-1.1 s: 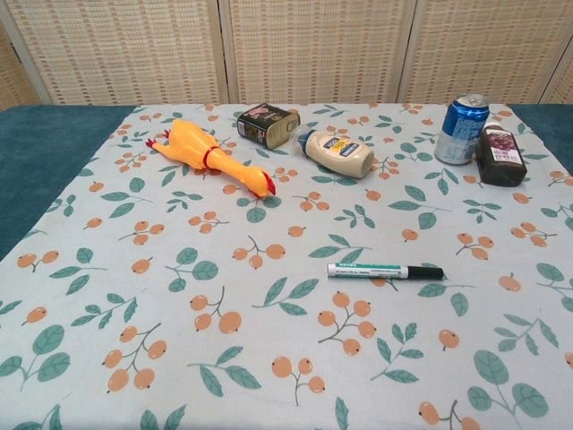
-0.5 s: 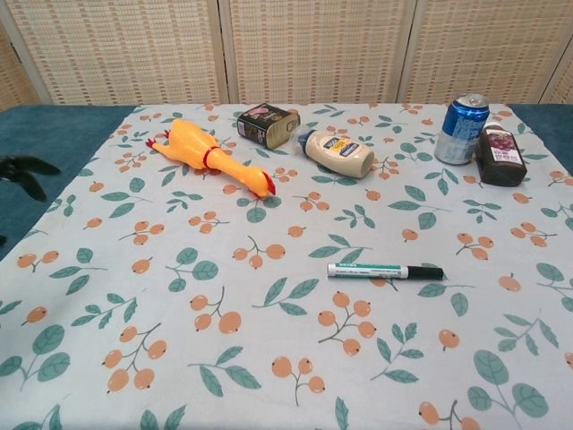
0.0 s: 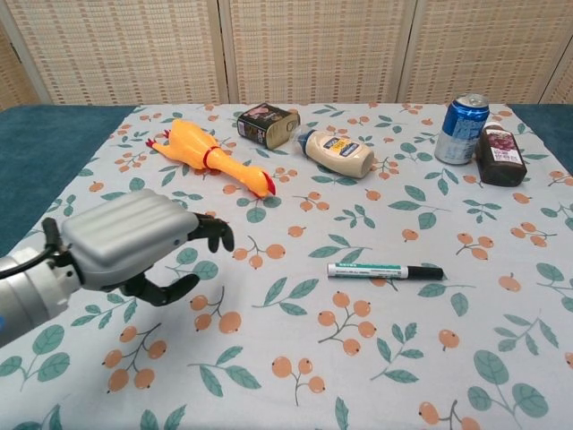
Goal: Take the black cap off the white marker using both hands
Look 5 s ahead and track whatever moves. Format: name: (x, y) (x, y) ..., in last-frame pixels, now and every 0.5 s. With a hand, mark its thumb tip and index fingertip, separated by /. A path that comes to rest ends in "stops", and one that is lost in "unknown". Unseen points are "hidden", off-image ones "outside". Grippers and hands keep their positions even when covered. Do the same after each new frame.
white marker: (376, 271) (376, 271) (376, 271) (376, 273) (375, 279) (375, 269) (370, 249) (370, 238) (380, 249) stops
black marker cap: (425, 273) (425, 273) (425, 273) (425, 276) (426, 283) (427, 273) (425, 248) (427, 234) (439, 246) stops
left robot hand: (197, 278)/(230, 250) (289, 279)/(318, 254) (327, 276)/(352, 252) (331, 282)/(353, 262) (338, 283)/(352, 270) (336, 277)/(350, 262) (330, 260)/(345, 243) (329, 251)/(343, 234) (339, 262)/(354, 245) stops
right robot hand: outside outside outside outside outside outside (563, 262)/(530, 212) (505, 255)/(483, 224) (474, 249)/(458, 226) (459, 252)/(443, 234) (452, 252)/(440, 238)

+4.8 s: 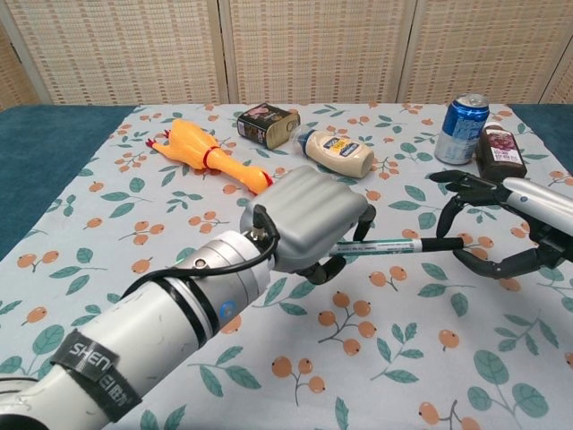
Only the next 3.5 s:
white marker: (382, 246) (381, 246) (383, 245) (371, 234) (352, 238) (322, 256) (309, 268) (308, 271)
black marker cap: (442, 244) (442, 244) (445, 236) (470, 223) (508, 215) (527, 240) (510, 263) (510, 263)
left robot hand: (343, 259)/(356, 242) (341, 258)/(354, 241) (344, 261)/(355, 243) (330, 249)/(342, 232) (314, 251)/(325, 235) (286, 267)/(298, 252) (269, 271)/(285, 249) (248, 237)/(273, 189)
right robot hand: (454, 252)/(440, 237) (450, 252)/(440, 238) (455, 240)/(445, 229) (481, 227)/(470, 217) (520, 219)/(508, 210) (541, 243)/(532, 228) (534, 271)/(536, 228) outside

